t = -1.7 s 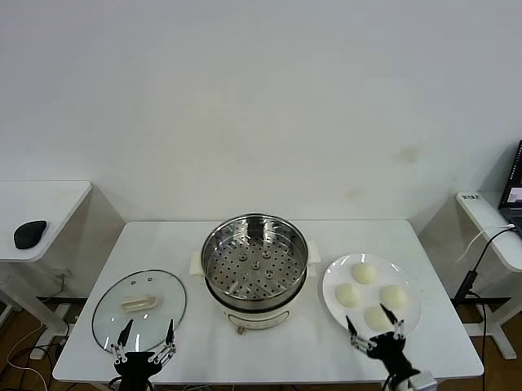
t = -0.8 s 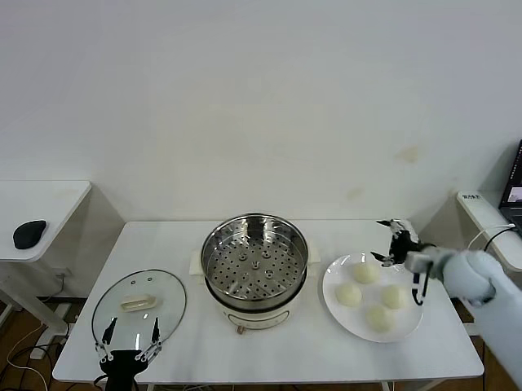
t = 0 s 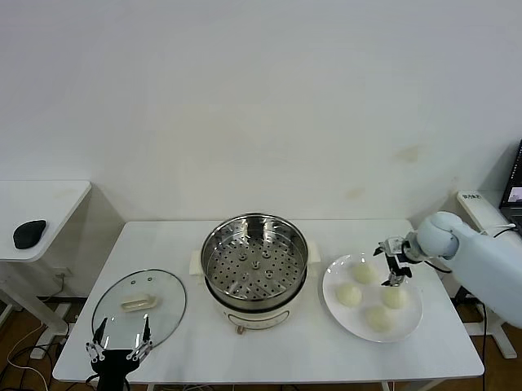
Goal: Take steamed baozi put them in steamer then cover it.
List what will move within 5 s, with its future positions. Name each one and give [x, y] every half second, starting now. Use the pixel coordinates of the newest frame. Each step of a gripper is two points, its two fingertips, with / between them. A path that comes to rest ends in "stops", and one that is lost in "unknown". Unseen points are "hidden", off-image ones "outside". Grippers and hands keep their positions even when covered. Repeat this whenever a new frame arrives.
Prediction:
white baozi: [365, 273] [364, 273] [364, 272] [362, 260] [341, 227] [292, 212] [254, 234] [253, 235] stops
robot's left gripper: [106, 320]/[146, 319] [99, 322]/[141, 321] [98, 322]/[139, 321] [98, 319]/[139, 318] [97, 315]/[139, 315] [89, 316]/[131, 314] [85, 315]/[127, 313] [85, 314]/[127, 312] [83, 314]/[125, 312] [89, 312]/[131, 311] [91, 312]/[133, 311]
robot's right gripper: [373, 260]/[380, 287] [365, 260]/[370, 284] [365, 264]/[368, 283] [365, 252]/[368, 269] [334, 199]/[339, 218] [264, 208]/[276, 225] [245, 234]/[262, 245] [241, 234]/[260, 241] [241, 221]/[268, 235] [312, 214]/[330, 241] [357, 254]/[371, 284]

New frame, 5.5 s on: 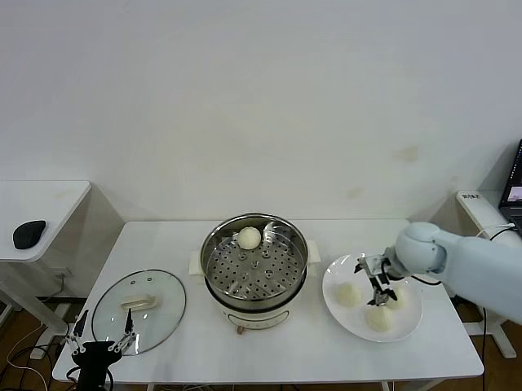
white baozi: [348, 294] [348, 294] [350, 290] [349, 269] [320, 239] [269, 240] [232, 259] [224, 261] stops
robot's left gripper: [87, 312]/[129, 310] [85, 311]/[127, 309] [85, 311]/[127, 309] [87, 307]/[129, 305] [85, 304]/[127, 302] [75, 303]/[118, 301] [72, 304]/[116, 301] [72, 304]/[115, 302] [73, 303]/[117, 300] [83, 307]/[126, 305] [80, 312]/[124, 310]
robot's right gripper: [355, 278]/[365, 307] [347, 281]/[354, 309] [347, 285]/[352, 304] [351, 258]/[355, 277] [311, 220]/[315, 241] [255, 240]/[258, 260] [229, 251]/[231, 271] [226, 242]/[228, 270] [278, 231]/[287, 262] [357, 263]/[370, 295] [375, 293]/[388, 325]

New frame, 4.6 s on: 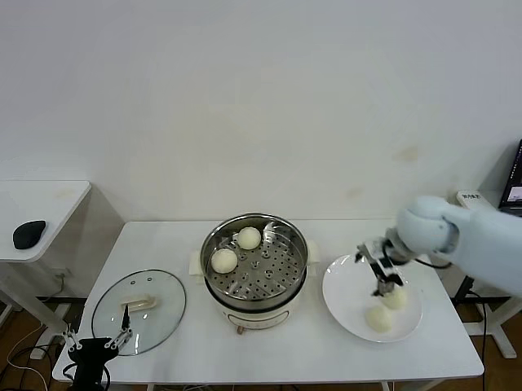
white baozi: [378, 318] [378, 318] [378, 318] [378, 314] [369, 279] [322, 242] [282, 246] [262, 271] [255, 281] stops
robot's left gripper: [83, 308]/[126, 306] [80, 312]/[123, 310] [78, 311]/[121, 309] [78, 309]/[121, 307] [76, 306]/[119, 304] [75, 305]/[118, 303] [66, 305]/[111, 301] [65, 304]/[109, 300] [69, 303]/[114, 299] [69, 300]/[113, 298] [76, 300]/[119, 298]
robot's right gripper: [364, 271]/[378, 303] [376, 297]/[388, 329] [377, 305]/[386, 334] [376, 306]/[382, 328] [369, 267]/[374, 288] [312, 219]/[318, 241] [253, 247]/[267, 266] [242, 273]/[262, 285] [243, 269]/[272, 285] [275, 233]/[296, 259] [351, 242]/[365, 271]

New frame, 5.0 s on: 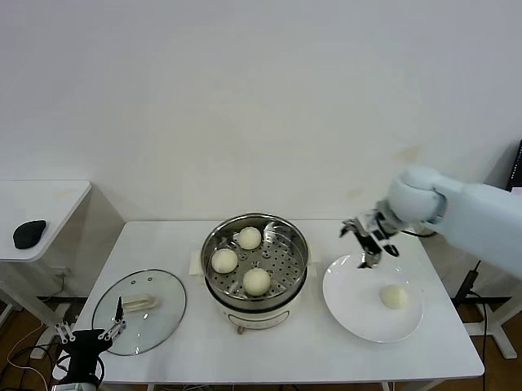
white baozi: [394, 296] [394, 296] [394, 296] [394, 295] [392, 289] [371, 259] [320, 230] [300, 240] [280, 250] [276, 252] [276, 253]
robot's right gripper: [351, 242]/[365, 271] [385, 268]/[397, 298] [393, 281]/[402, 310] [393, 283]/[399, 309] [394, 284]/[399, 301] [369, 244]/[373, 262] [304, 221]/[307, 241] [279, 237]/[281, 256] [279, 242]/[281, 261] [280, 227]/[281, 257] [282, 215]/[273, 246]

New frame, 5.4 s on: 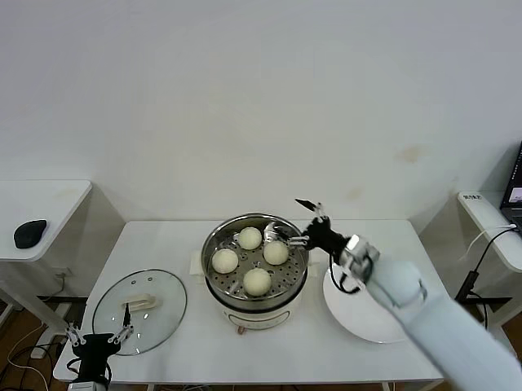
glass lid with cream handle: [139, 311] [139, 311] [139, 311] [139, 310] [138, 309] [137, 308] [136, 307] [125, 304] [113, 290] [124, 275] [170, 263]
robot's left gripper: [85, 305]/[126, 304] [88, 304]/[119, 319] [116, 300]/[126, 321] [128, 285]/[134, 305] [125, 274]/[131, 294] [127, 276]/[131, 288] [129, 281]/[130, 283] [120, 276]/[121, 278] [90, 269]/[91, 271] [109, 237]/[111, 239] [163, 220]/[164, 222]
robot's right gripper: [299, 202]/[276, 227] [383, 244]/[350, 253] [439, 283]/[402, 284] [459, 306]/[419, 305] [460, 316]/[420, 314] [454, 320]/[415, 318] [451, 320]/[412, 319] [448, 316]/[410, 316] [440, 313]/[403, 315] [428, 311]/[391, 315] [415, 314]/[380, 319]

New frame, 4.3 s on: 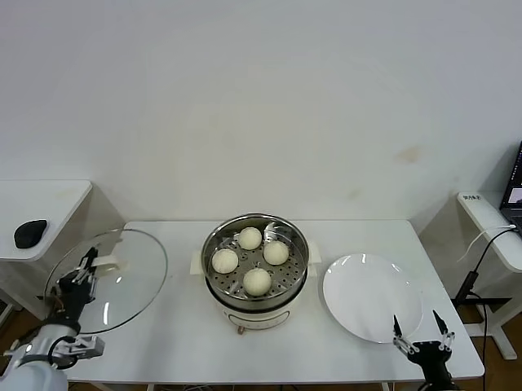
glass lid with cream handle: [106, 280] [151, 268] [197, 256] [237, 247] [254, 254] stops
robot's left gripper: [93, 249]/[94, 251] [139, 225]/[141, 228] [192, 211]/[193, 214] [231, 214]/[232, 217] [247, 221]/[248, 224] [250, 224]/[250, 226] [253, 225]/[253, 227] [251, 220]/[254, 235] [227, 231]/[241, 255] [157, 266]/[197, 278] [139, 313]/[178, 313]
robot's right gripper: [433, 312]/[396, 315] [419, 312]/[383, 317] [413, 319]/[378, 323] [411, 324]/[376, 329] [409, 327]/[374, 331] [408, 329]/[373, 333] [406, 330]/[372, 335] [406, 330]/[372, 335] [407, 331]/[373, 336] [403, 326]/[369, 332] [383, 328]/[350, 336]

